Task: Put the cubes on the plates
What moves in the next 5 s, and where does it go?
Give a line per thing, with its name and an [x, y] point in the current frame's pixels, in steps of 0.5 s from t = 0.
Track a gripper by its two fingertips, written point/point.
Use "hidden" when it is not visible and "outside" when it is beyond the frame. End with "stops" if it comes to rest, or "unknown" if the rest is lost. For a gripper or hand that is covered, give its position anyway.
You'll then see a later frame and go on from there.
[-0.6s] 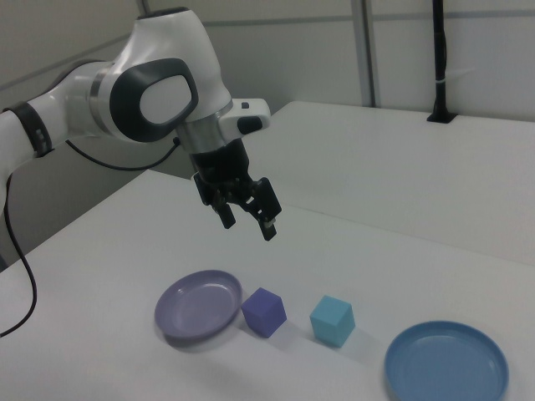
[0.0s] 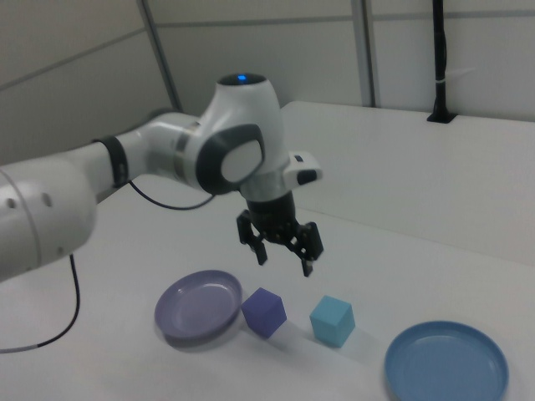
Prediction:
light blue cube: [333, 321] [336, 321] [340, 321] [353, 326] [401, 353] [430, 369] [433, 373] stops
gripper: [306, 273]/[265, 263] [335, 317]/[296, 309] [354, 329]/[315, 320] [354, 331]/[328, 325] [400, 328]/[376, 317] [449, 385]/[419, 367] [454, 356]/[410, 332] [307, 298]/[272, 280] [282, 326]/[251, 308] [280, 308]/[248, 291] [278, 309]/[247, 292]

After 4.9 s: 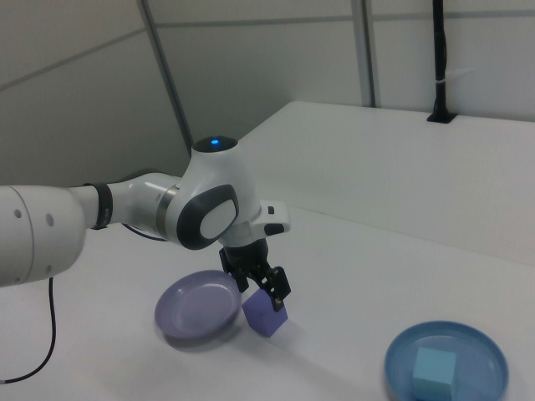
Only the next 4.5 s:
purple cube: [265, 312] [263, 311] [262, 309] [252, 308] [233, 309] [213, 309] [201, 310] stops
gripper: [278, 308]/[246, 291] [277, 314]/[246, 299] [274, 318]/[250, 304] [251, 301]/[232, 291] [206, 290]/[188, 284] [211, 294]/[185, 286] [222, 263]/[193, 254] [254, 262]/[222, 248] [264, 249]/[228, 231] [265, 245]/[228, 230]

